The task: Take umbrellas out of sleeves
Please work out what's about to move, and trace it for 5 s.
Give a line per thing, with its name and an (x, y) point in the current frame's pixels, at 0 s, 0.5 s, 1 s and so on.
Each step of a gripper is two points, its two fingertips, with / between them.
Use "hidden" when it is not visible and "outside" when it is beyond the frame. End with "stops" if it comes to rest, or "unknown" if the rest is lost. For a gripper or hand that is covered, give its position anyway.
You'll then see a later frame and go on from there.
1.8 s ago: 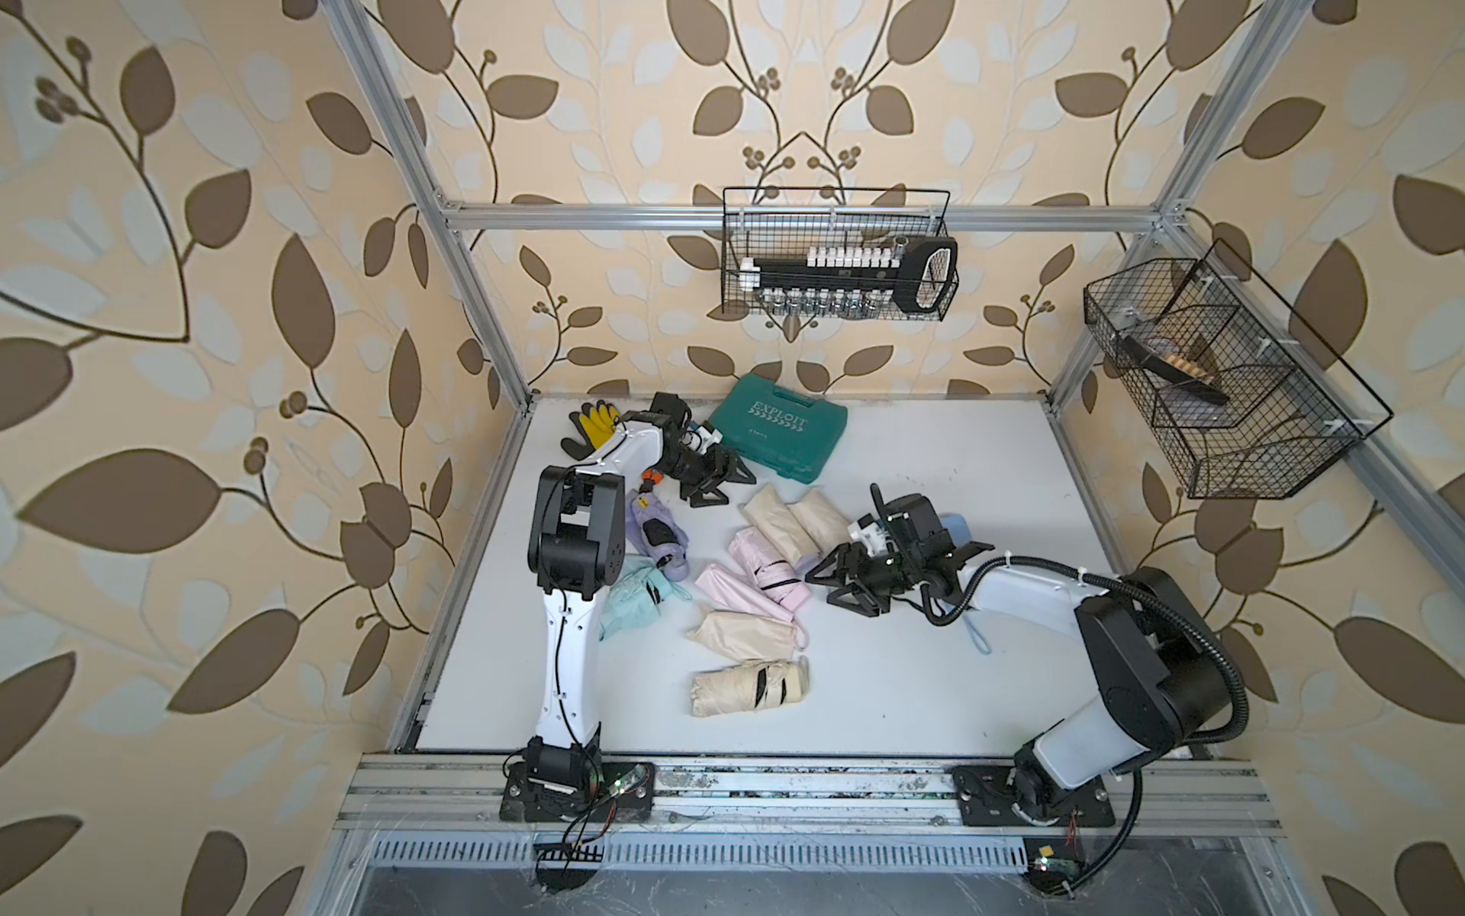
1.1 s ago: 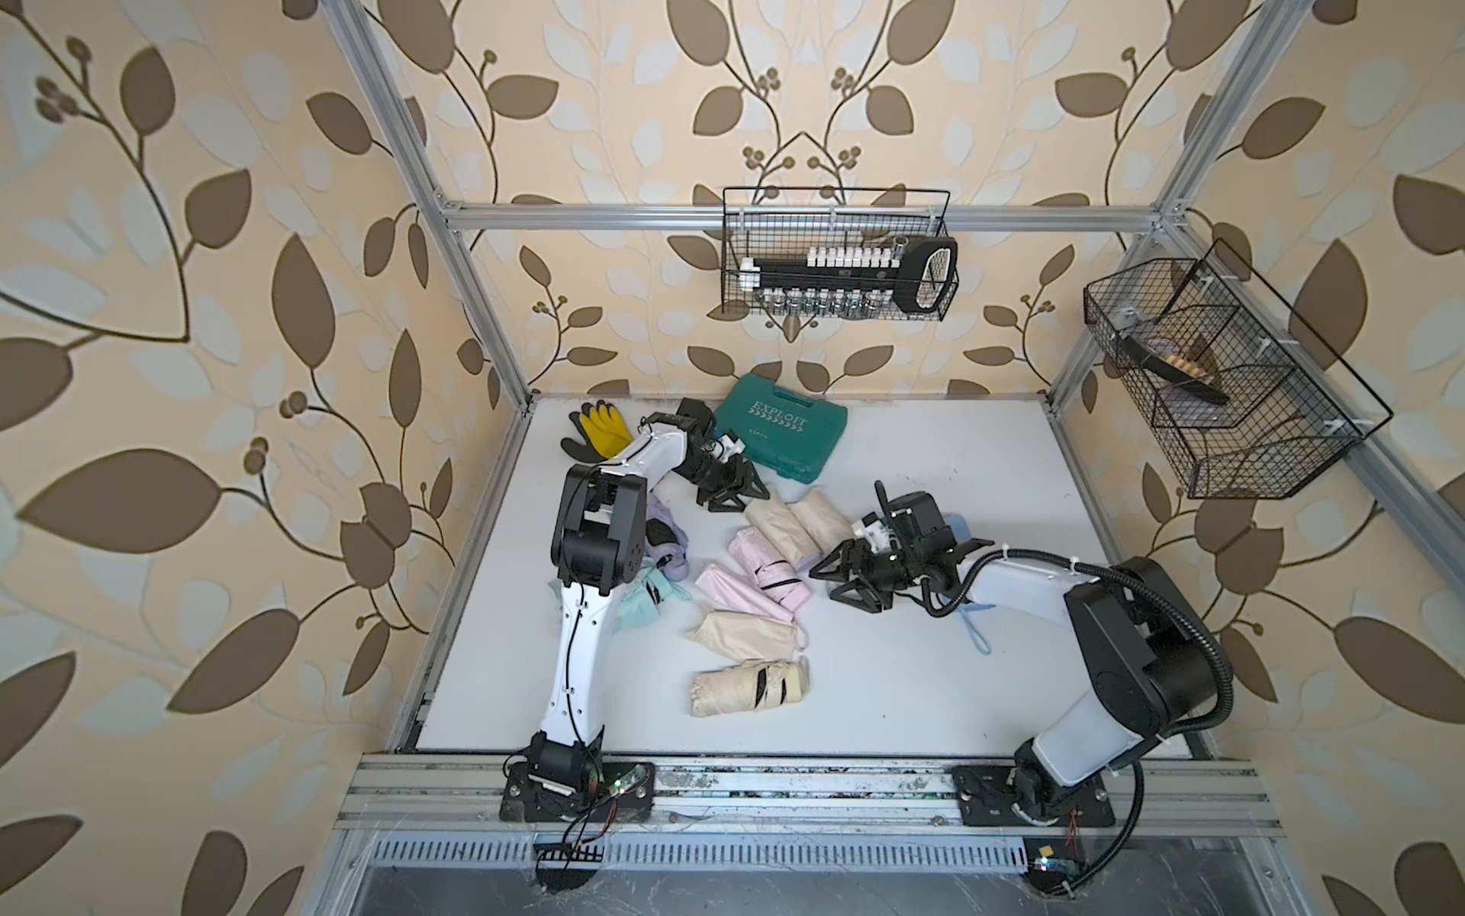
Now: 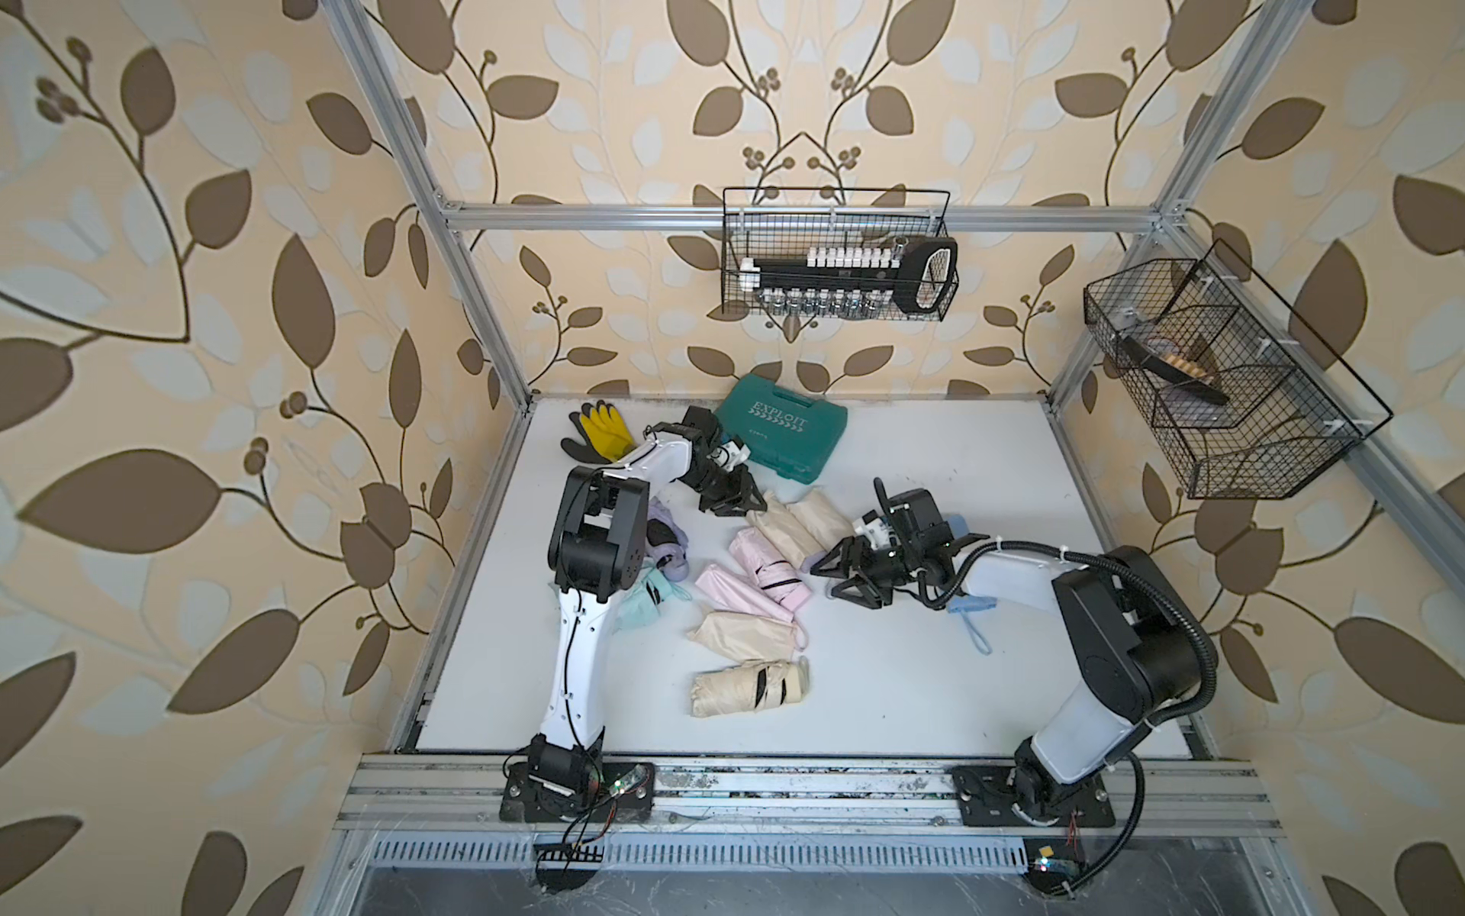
lavender folded umbrella: (787, 536) (789, 538) (790, 538) (790, 538) (791, 538) (794, 526) (794, 501) stops
beige umbrella sleeve: (783, 531) (785, 533) (785, 534) (785, 534) (787, 534) (785, 521) (789, 498) (790, 491) stops
robot's left gripper: (754, 514)/(767, 510) (760, 517)/(765, 515) (761, 517)/(764, 515) (761, 517)/(764, 516) (761, 517)/(763, 516) (754, 510)/(756, 509) (755, 484)/(756, 484) (755, 477)/(756, 477) (754, 476)/(754, 475) stops
robot's right gripper: (812, 571)/(832, 592) (816, 566)/(833, 585) (819, 563)/(831, 578) (816, 565)/(827, 580) (816, 561)/(824, 572) (816, 529)/(824, 538) (822, 510)/(829, 518) stops

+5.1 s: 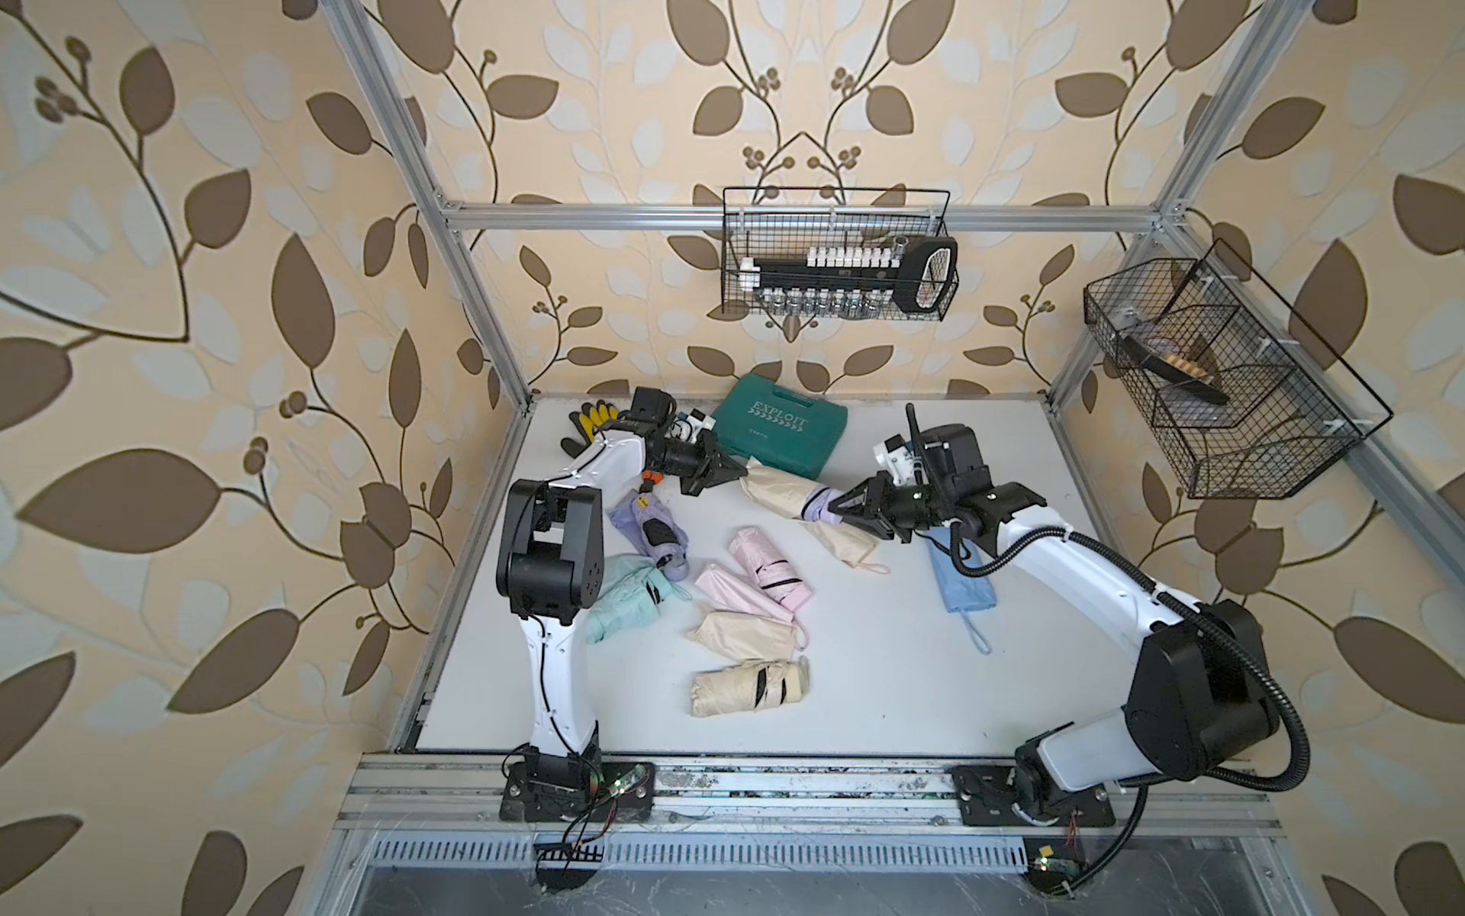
beige umbrella sleeve: (778, 488) (774, 485) (773, 483) (764, 481) (760, 481) (755, 481) (750, 483) (744, 482) (738, 491) (730, 497) (722, 502)
robot's left gripper: (744, 472)/(745, 472) (742, 471)/(743, 470) (742, 471)/(742, 470) (734, 469)/(734, 468) (728, 468)/(728, 468) (723, 468)/(723, 468) (718, 472)/(719, 472) (710, 471)/(711, 470) (703, 474)/(703, 473) (692, 476)/(692, 475) (684, 495)/(684, 494)
robot's right gripper: (831, 508)/(839, 515) (836, 507)/(844, 514) (838, 508)/(846, 515) (841, 509)/(849, 516) (844, 511)/(852, 518) (846, 510)/(855, 518) (849, 511)/(857, 518) (854, 511)/(863, 518) stops

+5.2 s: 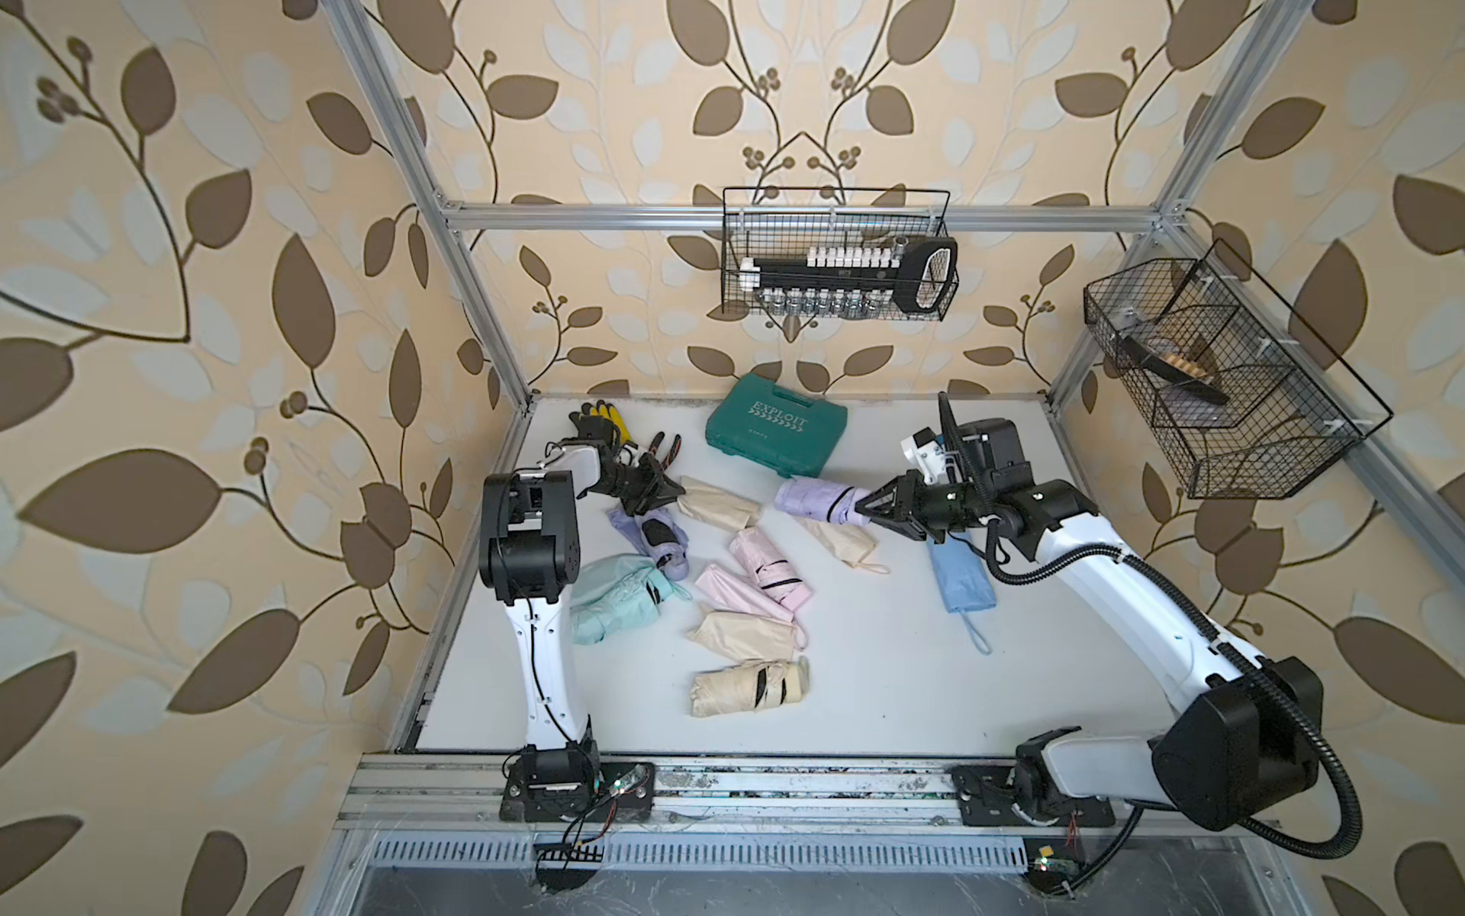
lavender folded umbrella: (822, 499) (799, 478) (757, 463) (736, 465) (724, 472) (720, 481) (723, 481) (723, 481) (723, 481) (723, 481) hidden
robot's left gripper: (679, 496)/(682, 491) (666, 504)/(682, 479) (667, 506)/(690, 476) (666, 524)/(694, 494) (667, 532)/(695, 504) (668, 534)/(697, 506) (670, 534)/(698, 505) (674, 534)/(701, 505) (690, 545)/(719, 517) (723, 534)/(759, 510) (753, 517)/(792, 498)
robot's right gripper: (858, 507)/(866, 514) (836, 487)/(843, 495) (786, 461)/(794, 468) (761, 468)/(768, 476) (749, 474)/(756, 481) (745, 489)/(758, 503) (752, 477)/(770, 497) (773, 471)/(793, 489) (837, 516)/(861, 534) (864, 550)/(889, 570) (871, 557)/(896, 578)

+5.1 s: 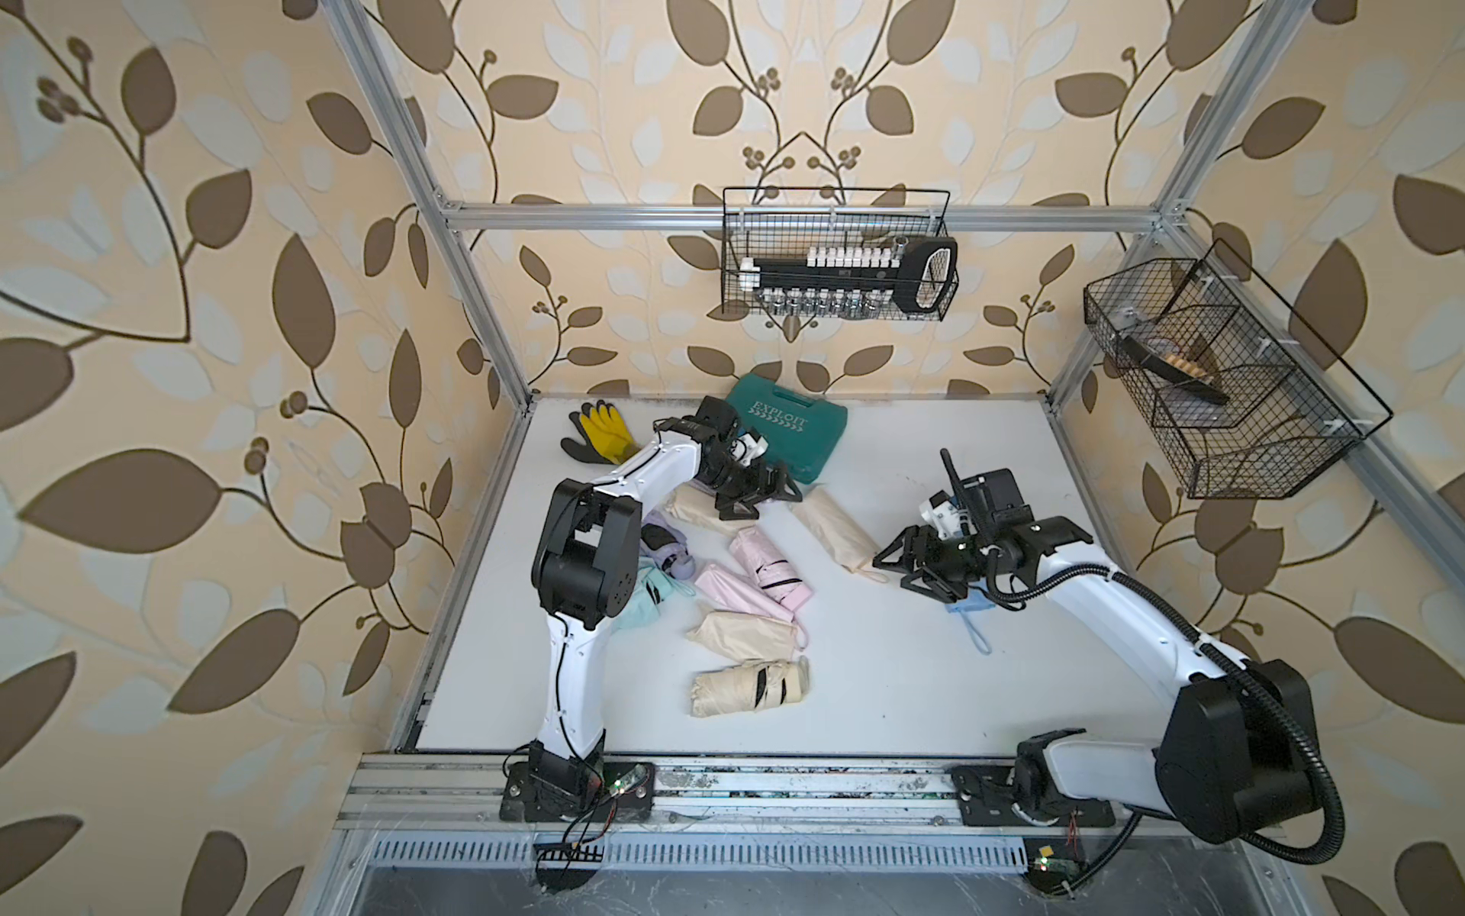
robot's left gripper: (760, 515)/(799, 499) (781, 513)/(817, 504) (793, 483)/(826, 479) (807, 501)/(835, 498) (809, 512)/(814, 512) (787, 525)/(812, 519) (784, 532)/(807, 517) (801, 532)/(821, 521) (808, 540)/(815, 536) (808, 534)/(809, 534) (776, 531)/(777, 531)

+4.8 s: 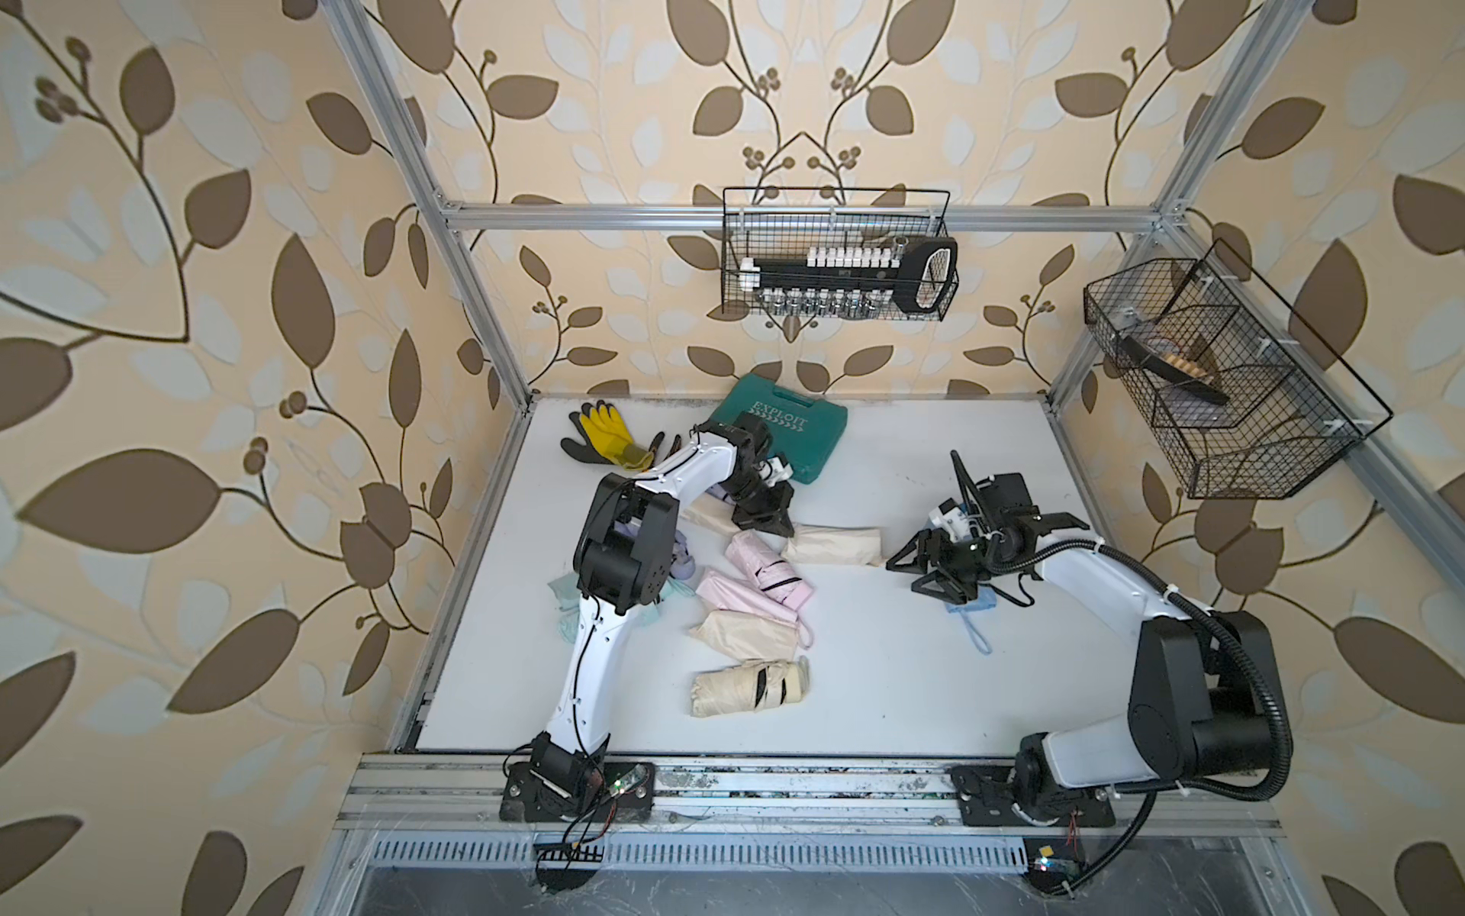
robot's left gripper: (789, 534)/(790, 534) (770, 542)/(771, 541) (769, 541)/(770, 541) (737, 529)/(755, 513) (776, 541)/(797, 525) (780, 543)/(801, 528) (787, 547)/(807, 534) (791, 544)/(803, 537) (794, 533)/(794, 532) (781, 530)/(782, 530) (777, 531)/(777, 531)
robot's right gripper: (888, 566)/(911, 587) (876, 562)/(893, 581) (871, 553)/(886, 572) (870, 550)/(885, 571) (891, 534)/(905, 554) (893, 556)/(904, 571) (882, 557)/(893, 572) (869, 551)/(879, 566) (865, 545)/(876, 563) (852, 538)/(862, 553) (851, 518)/(859, 528)

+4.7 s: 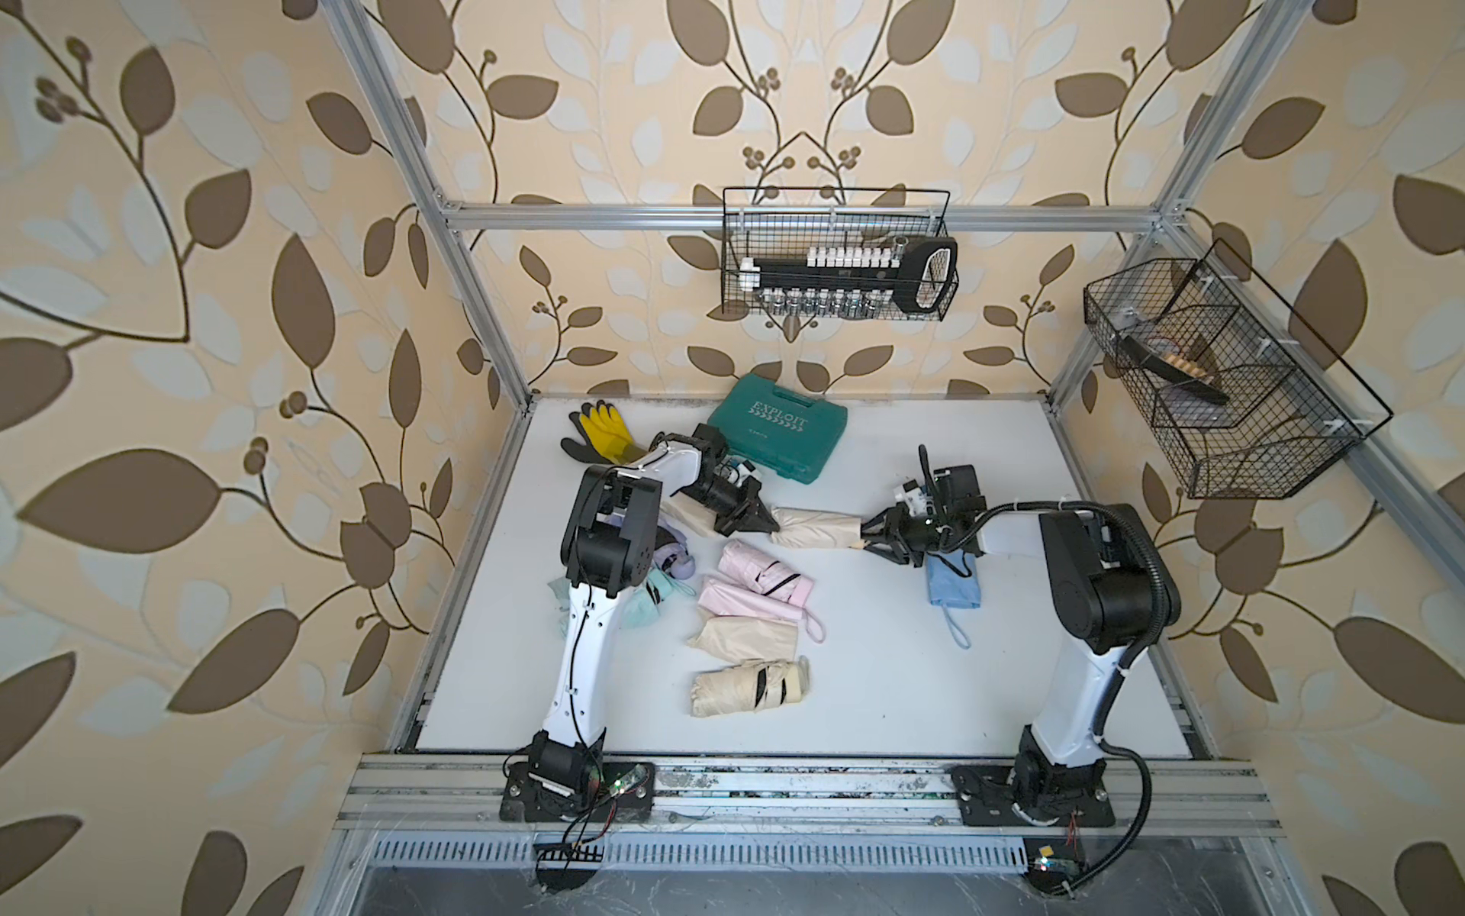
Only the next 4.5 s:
robot's right gripper: (854, 533)/(862, 545) (846, 514)/(854, 523) (829, 507)/(837, 513) (841, 514)/(849, 519) (849, 507)/(856, 512) (843, 550)/(865, 548) (850, 564)/(861, 541) (852, 560)/(862, 533) (843, 551)/(853, 523) (843, 553)/(850, 530)

